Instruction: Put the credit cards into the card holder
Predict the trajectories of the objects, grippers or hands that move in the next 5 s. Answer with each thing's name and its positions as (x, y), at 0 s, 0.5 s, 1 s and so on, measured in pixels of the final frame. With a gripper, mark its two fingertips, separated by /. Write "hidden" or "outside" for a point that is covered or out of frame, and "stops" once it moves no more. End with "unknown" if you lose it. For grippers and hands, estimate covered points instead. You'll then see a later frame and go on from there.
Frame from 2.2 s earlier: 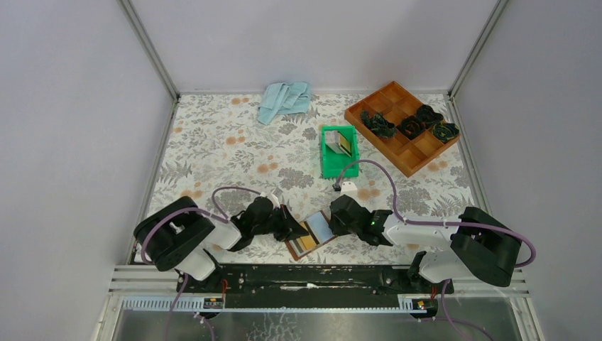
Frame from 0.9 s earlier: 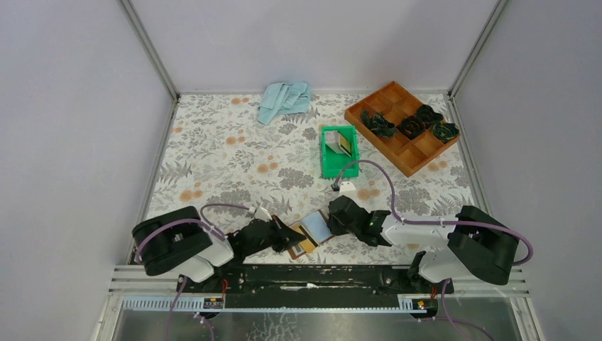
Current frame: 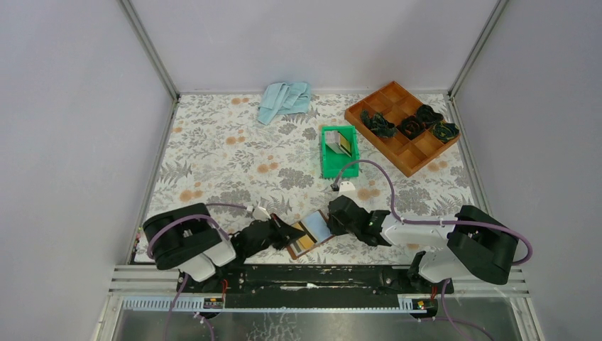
robot's left gripper: (304, 230)/(304, 230) (308, 228)/(308, 228) (308, 229)/(308, 229) (307, 228)/(307, 227) (307, 231)/(308, 230) (307, 231)/(307, 231) (305, 228)/(305, 228) (307, 227)/(308, 226) (310, 227)/(313, 225) stops

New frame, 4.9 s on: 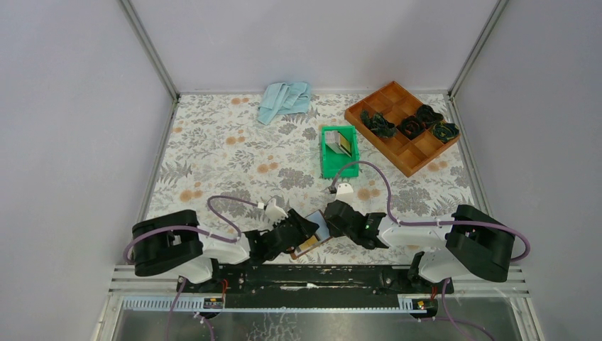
robot's left gripper: (309, 229)/(317, 225) (308, 231)/(316, 227) (307, 234)/(315, 229) (307, 234)/(315, 229) (307, 233)/(311, 231) (305, 234)/(309, 232) (303, 236)/(310, 233) (302, 238)/(319, 227) (298, 240)/(315, 228) (293, 239)/(304, 233) (291, 241)/(295, 239)

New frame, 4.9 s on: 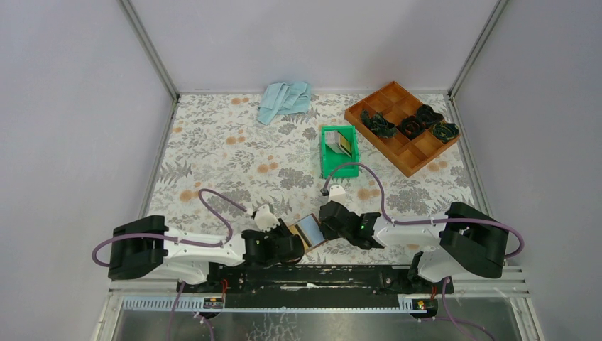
gold credit card with black stripe: (298, 238) (299, 238) (299, 237) (299, 237) (299, 237) (300, 237) (302, 236) (303, 234) (305, 233) (308, 231) (309, 230)
robot's left gripper: (291, 241)/(295, 238) (290, 241)/(293, 240) (290, 241)/(293, 240) (291, 243)/(294, 241) (292, 243)/(295, 241) (292, 242)/(296, 241) (293, 241)/(296, 240) (295, 240)/(299, 238) (298, 238)/(303, 236) (300, 234)/(304, 233) (303, 232)/(307, 231)

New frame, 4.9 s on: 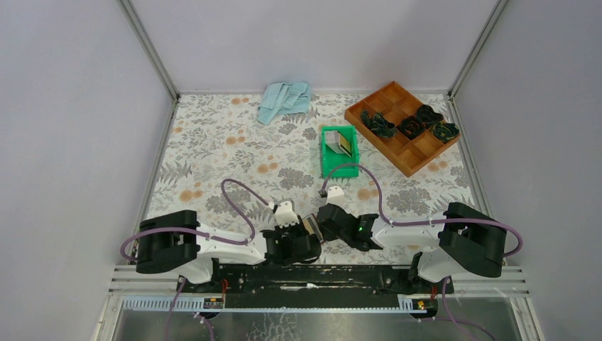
brown leather card holder: (305, 235) (307, 235) (312, 237) (308, 236) (304, 234) (301, 229) (299, 220) (299, 214) stops
gold credit card with black stripe: (309, 230) (312, 230) (318, 234) (310, 233) (302, 233) (297, 229) (300, 219) (303, 212) stops
robot's left gripper: (303, 232)/(307, 231) (301, 230)/(310, 227) (291, 225)/(305, 220) (285, 254)/(301, 251) (281, 253)/(294, 248) (275, 240)/(287, 234) (262, 223)/(276, 212) (270, 217)/(284, 207) (274, 214)/(289, 205) (276, 213)/(291, 205) (280, 214)/(295, 206)
robot's right gripper: (321, 229)/(323, 228) (323, 229)/(327, 228) (334, 228)/(342, 225) (330, 231)/(332, 231) (324, 250)/(324, 250) (308, 240)/(308, 240) (306, 230)/(309, 228) (313, 221)/(318, 219) (316, 211)/(321, 209) (311, 207)/(317, 205) (311, 206)/(316, 204)

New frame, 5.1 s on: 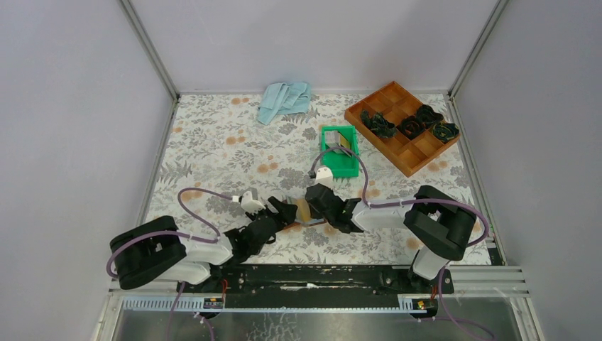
brown leather card holder: (303, 212) (304, 211) (305, 210) (306, 209) (306, 209) (304, 208) (302, 208) (305, 208) (310, 208) (314, 208) (319, 212)
robot's left gripper: (281, 213)/(296, 206) (287, 210)/(301, 203) (289, 207)/(303, 200) (303, 194)/(316, 187) (307, 192)/(319, 186) (279, 200)/(286, 196) (266, 208)/(267, 208) (276, 208)/(276, 208) (288, 199)/(288, 199) (306, 194)/(306, 194) (314, 199)/(314, 199)
robot's right gripper: (311, 206)/(316, 204) (311, 205)/(317, 204) (312, 206)/(318, 204) (313, 206)/(319, 205) (315, 207)/(320, 206) (314, 208)/(320, 206) (314, 207)/(320, 206) (313, 207)/(319, 206) (313, 207)/(319, 206) (315, 208)/(322, 207) (322, 213)/(331, 211)

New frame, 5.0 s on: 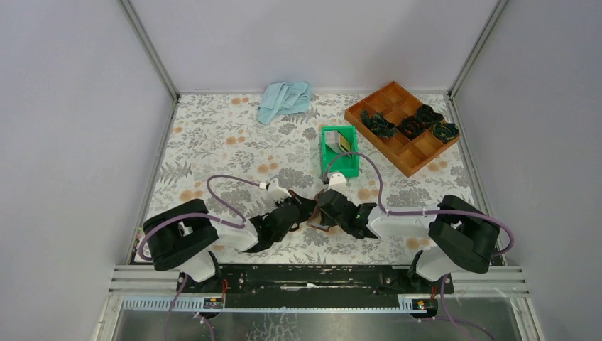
robot's left gripper: (314, 200)/(314, 200) (319, 202)/(319, 202) (324, 205)/(324, 205) (329, 214)/(329, 214) (330, 217)/(330, 217) (329, 216)/(329, 216) (323, 217)/(323, 217) (320, 218)/(320, 218) (315, 215)/(315, 215) stops
robot's right gripper: (323, 213)/(332, 211) (329, 216)/(338, 214) (334, 219)/(344, 216) (340, 217)/(350, 215) (344, 216)/(355, 215) (344, 215)/(355, 214) (341, 214)/(351, 213) (339, 214)/(348, 213) (336, 215)/(346, 213) (333, 219)/(342, 217) (331, 218)/(340, 216)

